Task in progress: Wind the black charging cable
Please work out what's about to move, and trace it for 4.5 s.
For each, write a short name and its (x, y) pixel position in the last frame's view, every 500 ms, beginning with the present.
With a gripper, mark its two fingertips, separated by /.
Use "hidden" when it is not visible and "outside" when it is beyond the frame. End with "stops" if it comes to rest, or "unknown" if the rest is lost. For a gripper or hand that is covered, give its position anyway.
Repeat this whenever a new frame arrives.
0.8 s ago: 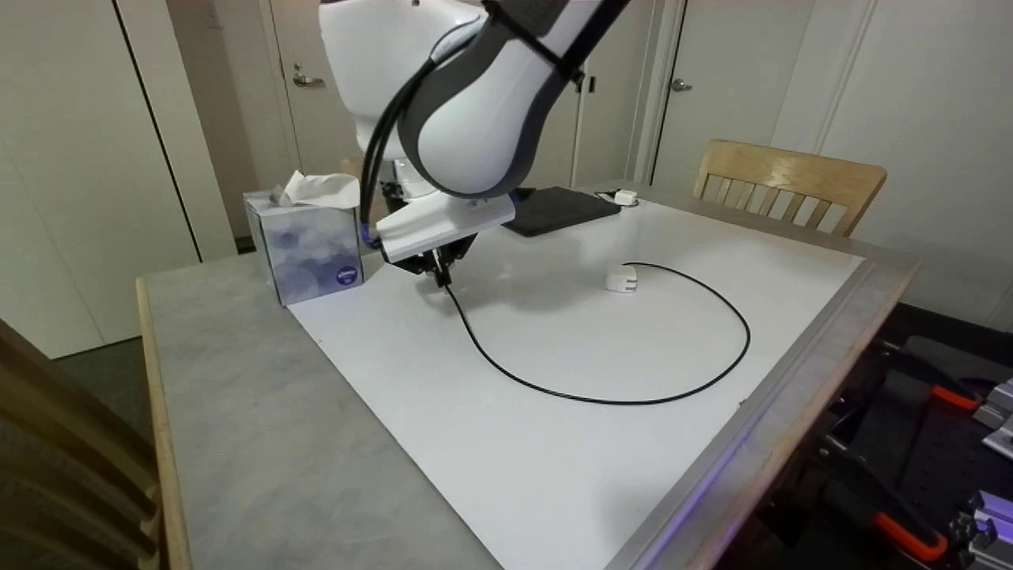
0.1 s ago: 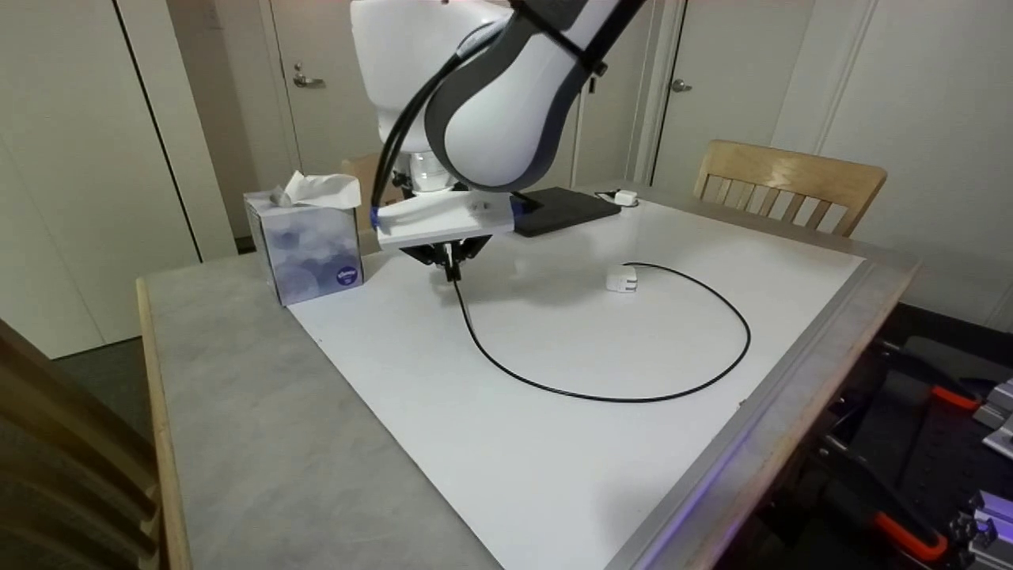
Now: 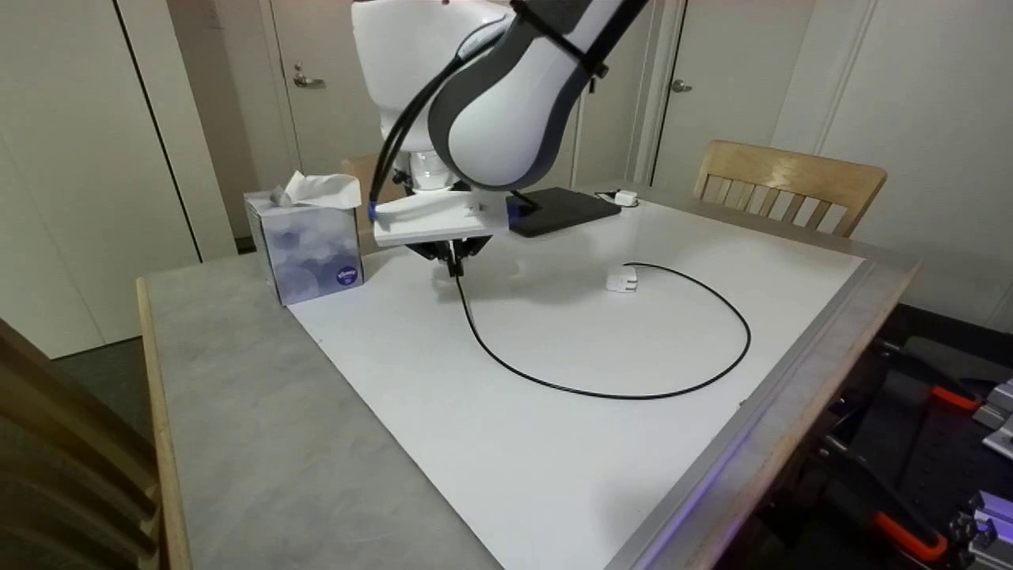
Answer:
black charging cable: (616, 336) (620, 322) (629, 313) (634, 307) (635, 303) (637, 294) (641, 287) (645, 286) stops
gripper: (456, 272)/(452, 273) (481, 247)/(477, 247) (532, 238)/(529, 237) (562, 238)/(560, 236) (566, 236)/(564, 234) (593, 219)/(592, 217) (624, 204)/(625, 202) (640, 212)/(641, 211) (678, 217)/(680, 215) (698, 235)/(699, 233)

